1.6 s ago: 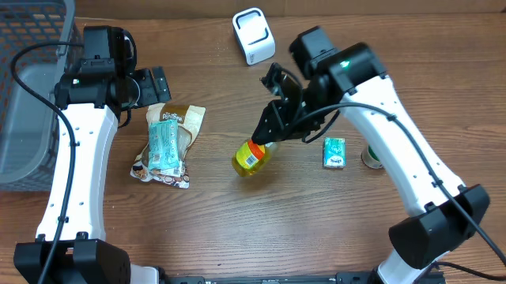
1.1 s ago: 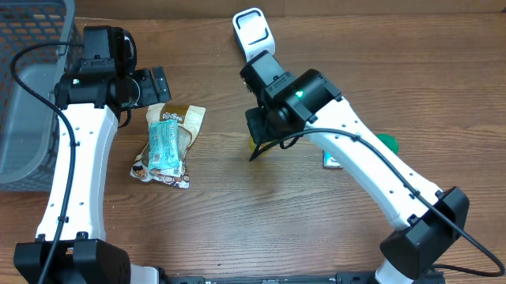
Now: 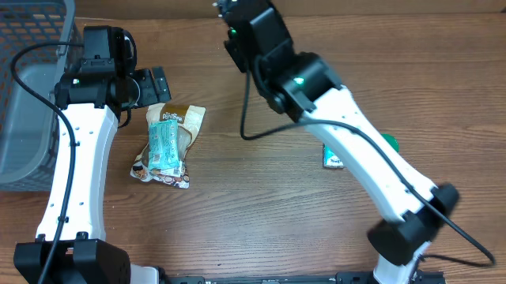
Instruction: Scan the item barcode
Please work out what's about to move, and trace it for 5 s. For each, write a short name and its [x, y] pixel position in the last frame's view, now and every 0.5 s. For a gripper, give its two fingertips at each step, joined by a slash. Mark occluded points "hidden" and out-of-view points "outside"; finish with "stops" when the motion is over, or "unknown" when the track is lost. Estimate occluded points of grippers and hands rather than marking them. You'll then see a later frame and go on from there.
small bottle of yellow liquid: hidden hidden [257, 12] [268, 10] [290, 26] [334, 96] [351, 124] [351, 121] [351, 113] [349, 119] [349, 118]
robot's right gripper: [241, 26]/[255, 18] [230, 15]/[241, 8] [254, 27]/[262, 20] [249, 18]/[258, 13] [270, 28]/[284, 21] [331, 85]/[344, 85] [348, 111]/[360, 113] [349, 105]/[361, 106] [350, 98]/[362, 100] [338, 103]/[374, 109] [341, 81]/[381, 87]

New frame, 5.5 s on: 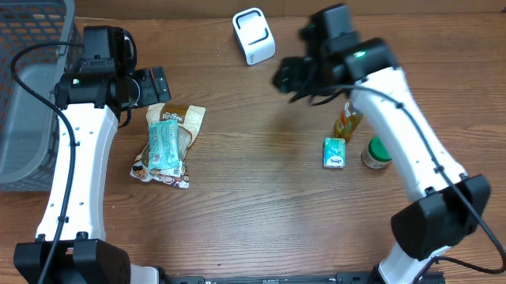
long teal packet: [164, 145] [164, 145] [164, 145] [164, 145] [164, 145] [163, 145] [162, 142] [175, 130] [212, 143] [241, 154] [242, 155]
robot's right gripper: [274, 83]/[297, 85] [202, 125]/[222, 122] [179, 143]/[201, 137] [174, 143]/[195, 137] [159, 149]/[178, 141] [165, 150]/[178, 144] [172, 151]/[172, 151] [191, 130]/[191, 130] [244, 151]/[244, 151] [248, 161]/[249, 161] [240, 167]/[260, 168]

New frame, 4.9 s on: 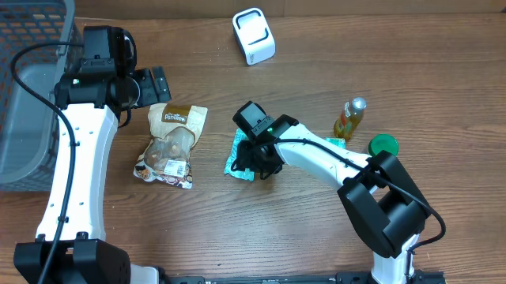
robot's right gripper: [240, 166]/[260, 168] [237, 160]/[256, 161] [238, 162]/[239, 162] [221, 170]/[225, 170] [242, 134]/[248, 135] [249, 142]/[258, 142] [238, 166]/[247, 167] [214, 171]/[225, 170] [244, 138]/[260, 140] [243, 132]/[277, 138] [243, 132]/[277, 138]

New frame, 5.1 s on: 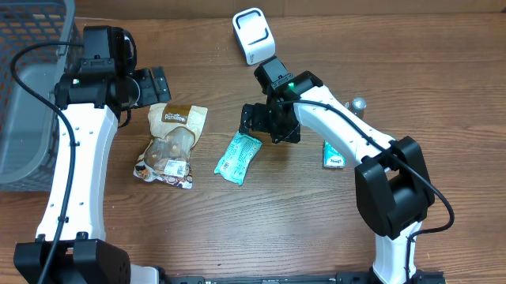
robot's left gripper: [121, 98]/[163, 87] [121, 98]/[163, 87] [121, 98]/[163, 87] [121, 98]/[163, 87] [121, 98]/[163, 87] [121, 98]/[163, 87] [139, 117]/[177, 104] [201, 138]/[201, 138] [217, 159]/[217, 159] [222, 166]/[222, 166] [222, 166]/[222, 166]
robot's right gripper: [243, 132]/[277, 138] [243, 132]/[277, 138] [243, 132]/[277, 138] [243, 132]/[277, 138] [243, 132]/[277, 138] [243, 132]/[277, 138] [237, 122]/[271, 127] [251, 130]/[268, 129] [243, 139]/[264, 135] [241, 141]/[262, 137] [235, 148]/[251, 148]

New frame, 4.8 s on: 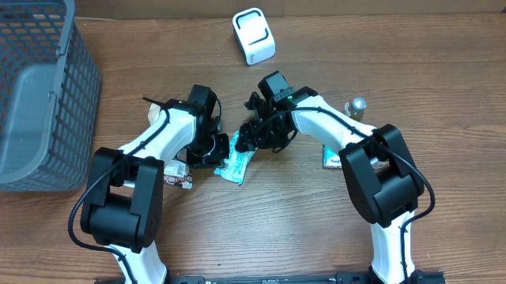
long teal packet: [237, 157] [236, 157] [236, 157] [236, 158] [236, 158] [236, 158] [237, 152] [243, 135] [248, 113] [254, 75] [257, 17]
robot's left gripper: [222, 166]/[222, 166] [222, 166]/[222, 166] [222, 166]/[222, 165] [201, 148]/[202, 148] [125, 138]/[160, 121] [119, 137]/[154, 119] stops
robot's right gripper: [238, 149]/[256, 146] [236, 148]/[250, 148] [243, 150]/[244, 150] [244, 150]/[244, 150] [244, 151]/[245, 151] [244, 151]/[245, 151] [246, 152]/[246, 153] [246, 135]/[246, 135] [258, 98]/[259, 97] [265, 59]/[266, 59] [270, 10]/[271, 9]

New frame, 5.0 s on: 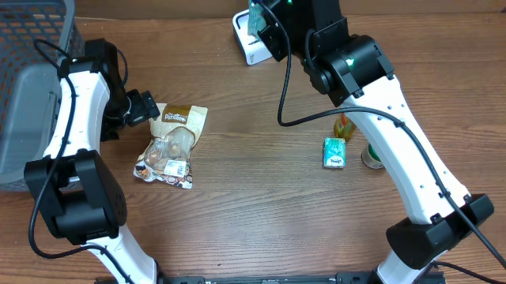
long teal packet: [257, 17] hidden hidden [247, 7] hidden hidden [277, 156] [307, 166] stops
robot's right gripper: [270, 10]/[271, 9] outside [256, 9]/[256, 8] [256, 8]/[257, 7] [257, 13]/[258, 13] [270, 61]/[271, 61] [280, 144]/[281, 144] [307, 153]/[313, 151] [291, 137]/[320, 129] [229, 102]/[262, 101] [230, 103]/[263, 104]

